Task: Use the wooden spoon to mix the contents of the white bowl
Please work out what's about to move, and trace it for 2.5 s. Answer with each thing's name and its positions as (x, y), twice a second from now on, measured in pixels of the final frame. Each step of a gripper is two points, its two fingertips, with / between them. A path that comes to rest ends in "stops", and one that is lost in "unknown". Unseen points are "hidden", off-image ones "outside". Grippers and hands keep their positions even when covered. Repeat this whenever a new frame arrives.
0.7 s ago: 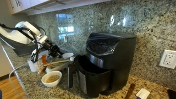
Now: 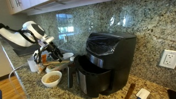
gripper: (61, 61)/(62, 57) (64, 57)/(64, 53) (63, 51)/(61, 48) (58, 46)/(56, 45) (52, 53)/(50, 50) (49, 59)/(47, 55)

